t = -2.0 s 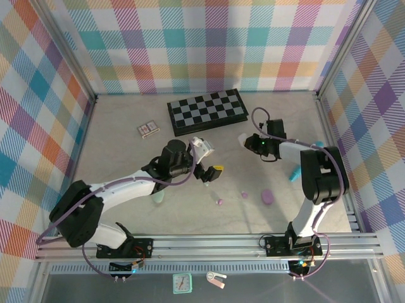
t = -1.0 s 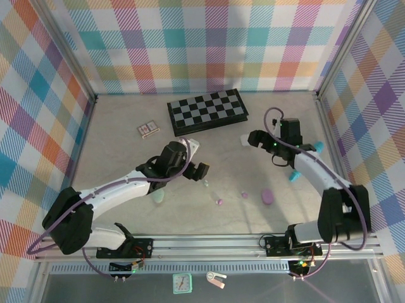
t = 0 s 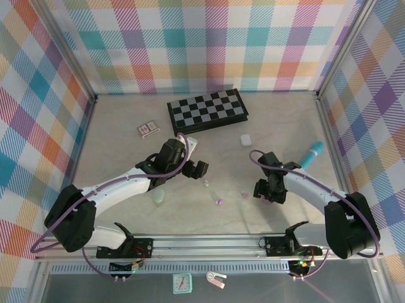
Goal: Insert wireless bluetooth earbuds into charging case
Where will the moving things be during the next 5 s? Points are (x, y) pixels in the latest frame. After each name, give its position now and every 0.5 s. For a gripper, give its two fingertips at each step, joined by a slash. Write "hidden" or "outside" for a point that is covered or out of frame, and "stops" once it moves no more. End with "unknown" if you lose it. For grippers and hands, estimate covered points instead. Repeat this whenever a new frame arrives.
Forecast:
purple earbud charging case: (268, 197) (266, 196) hidden hidden hidden (222, 157) (218, 158) (213, 160) (210, 162) stops
robot's left gripper: (187, 153)/(206, 164) (188, 154)/(206, 165) (178, 150)/(197, 156) (169, 150)/(189, 154) (171, 152)/(190, 156) (175, 152)/(193, 157) (190, 144)/(202, 160) (208, 159)/(210, 174) (211, 163)/(211, 174) stops
robot's right gripper: (261, 194)/(275, 197) (260, 196)/(269, 197) (242, 176)/(249, 175) (228, 175)/(238, 170) (228, 174)/(236, 170) (228, 167)/(234, 164) (222, 161)/(226, 155) (219, 164)/(221, 157) (217, 168)/(218, 161) stops

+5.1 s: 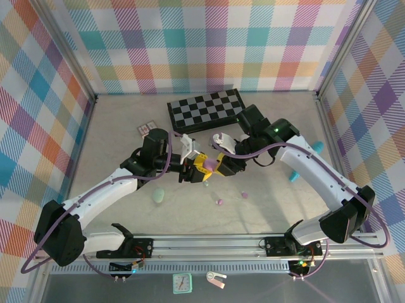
robot's right gripper: (217, 169)/(219, 162) (217, 169)/(218, 163) (216, 169)/(219, 156) (218, 158)/(223, 143) (221, 163)/(228, 140) (244, 141)/(261, 134) (250, 174)/(262, 183) (244, 184)/(250, 193) (242, 185)/(248, 194) (241, 186)/(246, 194) (242, 182)/(246, 188)

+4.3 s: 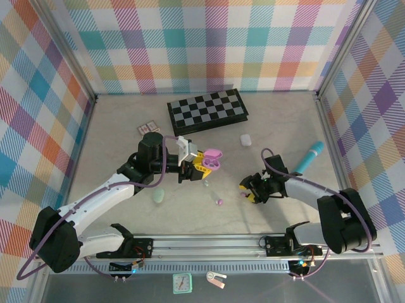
small purple earbud: (243, 194) (242, 193) (241, 192) (241, 191) (241, 191) (240, 190) (239, 189) stops
robot's right gripper: (241, 186)/(247, 194) (241, 187)/(246, 193) (244, 178)/(249, 184) (242, 183)/(248, 189) (239, 184)/(245, 191) (240, 181)/(244, 186) (239, 182)/(244, 188) (239, 184)/(243, 188) (239, 184)/(243, 188) (237, 186)/(240, 189) (237, 182)/(241, 186)

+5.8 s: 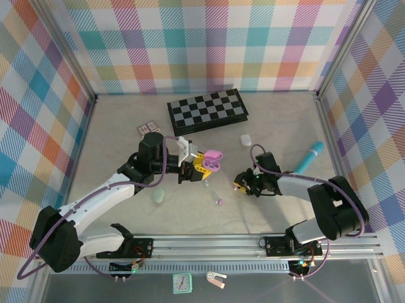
purple earbud charging case: (212, 161) (212, 162) (212, 162) (212, 162) (215, 159) (215, 156) (215, 155) (216, 154) (215, 153) (213, 150) (208, 146)
small purple earbud: (235, 187) (232, 188) (231, 188) (234, 187) (236, 174) (235, 166) (229, 162) (223, 157) (219, 154) (215, 153) (210, 150)
robot's left gripper: (211, 163)/(211, 171) (211, 164)/(211, 172) (211, 164)/(211, 172) (211, 164)/(211, 172) (213, 161)/(214, 168) (213, 158)/(215, 165) (214, 159)/(215, 165) (215, 157)/(216, 164) (215, 156)/(216, 163) (213, 154)/(214, 160) (207, 149)/(209, 156)
robot's right gripper: (235, 182)/(239, 185) (232, 183)/(235, 185) (231, 183)/(233, 185) (234, 181)/(236, 183) (236, 167)/(239, 169) (233, 160)/(236, 160) (225, 152)/(227, 152) (220, 152)/(222, 152) (220, 152)/(223, 151) (223, 154)/(231, 152) (235, 170)/(244, 173)

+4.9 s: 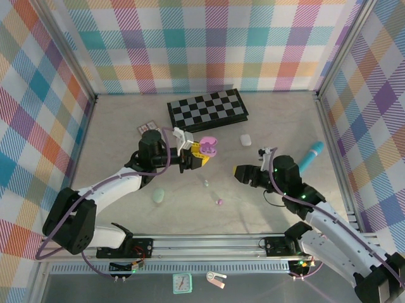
small purple earbud: (219, 202) (219, 202) (219, 202) (219, 202) (219, 202) (216, 202) (217, 199) (218, 195) (219, 191) (216, 182) (213, 170)
robot's right gripper: (235, 167)/(244, 167) (226, 188)/(234, 194) (219, 192)/(225, 196) (218, 194)/(224, 198) (218, 196)/(223, 200) (218, 197)/(222, 200) (215, 196)/(219, 199) (216, 197)/(218, 199) (219, 189)/(222, 190) (225, 170)/(228, 171) (218, 153)/(220, 153)

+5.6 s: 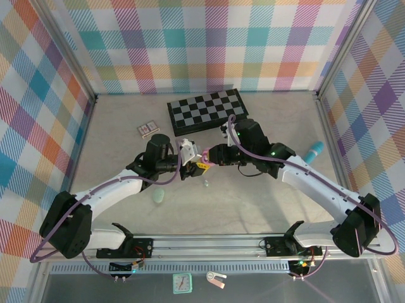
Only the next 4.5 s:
purple earbud charging case: (208, 157) (208, 157) (207, 157) (207, 156) (208, 155) (208, 154) (209, 148) (208, 138) stops
robot's left gripper: (208, 159)/(210, 166) (208, 159)/(209, 166) (207, 158)/(209, 165) (207, 158)/(209, 165) (207, 156)/(209, 164) (207, 156)/(209, 163) (208, 148)/(210, 155) (207, 136)/(210, 143) (209, 138)/(212, 145) (209, 139)/(212, 146)
robot's right gripper: (209, 153)/(212, 153) (207, 154)/(210, 154) (207, 156)/(210, 155) (204, 155)/(210, 155) (219, 144)/(230, 144) (214, 140)/(225, 141) (220, 143)/(228, 146) (217, 133)/(219, 140) (222, 133)/(224, 141) (213, 133)/(214, 139)

